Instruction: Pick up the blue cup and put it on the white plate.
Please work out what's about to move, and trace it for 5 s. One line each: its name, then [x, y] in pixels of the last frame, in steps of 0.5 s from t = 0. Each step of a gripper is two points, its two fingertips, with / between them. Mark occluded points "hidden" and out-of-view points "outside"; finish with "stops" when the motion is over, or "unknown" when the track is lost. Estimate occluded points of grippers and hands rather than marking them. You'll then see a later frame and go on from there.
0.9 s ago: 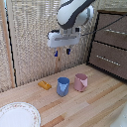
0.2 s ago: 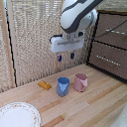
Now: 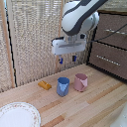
blue cup: [63, 87] [63, 87] [63, 87] [64, 87] [65, 88] [61, 80] [57, 71] [45, 75] [31, 83] [23, 94] [17, 106]
gripper: [74, 60]/[63, 62] [76, 70]/[64, 72] [76, 78]/[64, 80] [77, 83]/[67, 84] [74, 85]/[71, 86] [73, 74]/[72, 74] [66, 66]/[66, 66] [54, 69]/[53, 69] [39, 78]/[39, 78] [23, 94]/[23, 94] [18, 113]/[17, 113]

